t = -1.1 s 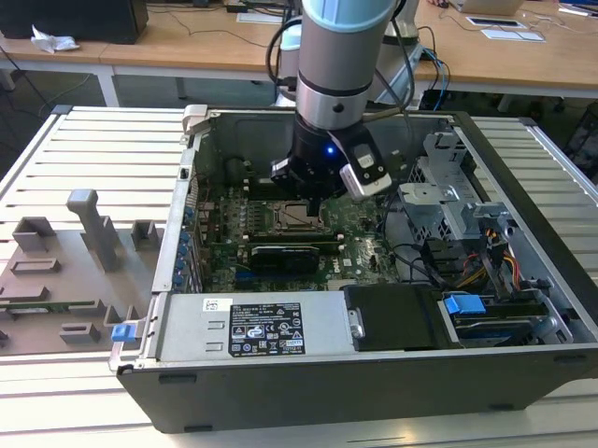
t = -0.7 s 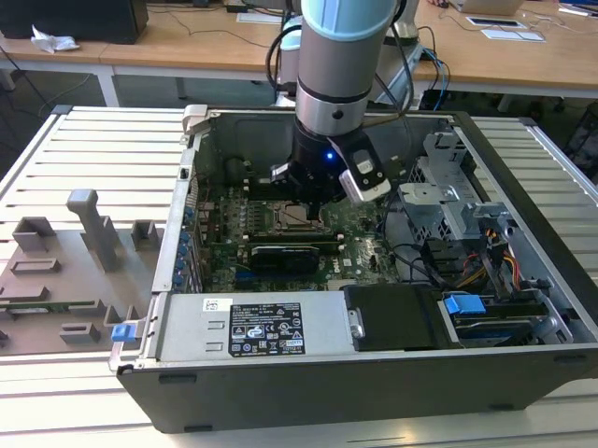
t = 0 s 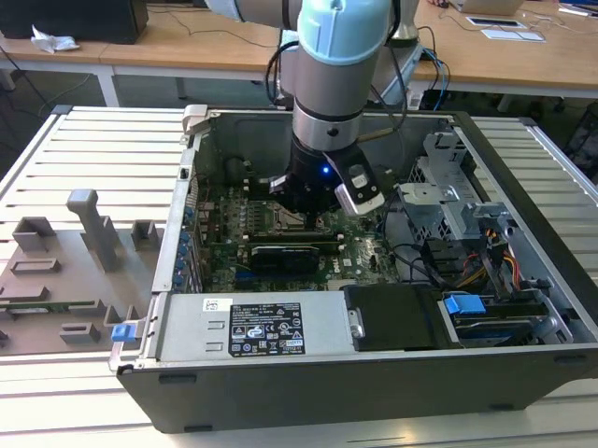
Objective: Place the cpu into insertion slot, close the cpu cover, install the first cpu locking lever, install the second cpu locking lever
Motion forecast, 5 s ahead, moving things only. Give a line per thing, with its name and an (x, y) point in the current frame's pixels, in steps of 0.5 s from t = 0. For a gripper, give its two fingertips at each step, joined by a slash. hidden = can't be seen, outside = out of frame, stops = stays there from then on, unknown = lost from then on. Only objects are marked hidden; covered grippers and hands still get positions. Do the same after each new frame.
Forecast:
metal CPU cover: (264, 215) (264, 215) (264, 215) hidden hidden hidden hidden hidden hidden hidden (296, 217)
gripper: (312, 224)/(311, 224) (302, 227)/(301, 227) (286, 232)/(286, 232) (273, 234)/(273, 234) (271, 233)/(271, 233) (271, 232)/(271, 232) (270, 233)/(270, 233) (270, 234)/(270, 234) (271, 230)/(270, 230) (274, 225)/(274, 225) (280, 220)/(280, 220)

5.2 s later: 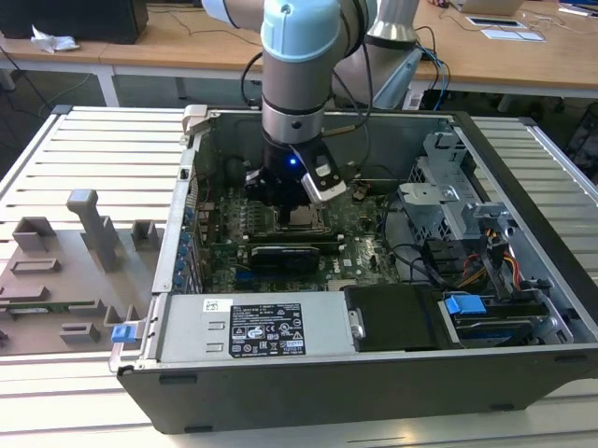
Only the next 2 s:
gripper: (286, 220)/(286, 220) (301, 218)/(301, 218) (303, 212)/(303, 212) (304, 205)/(304, 205) (305, 198)/(304, 198)

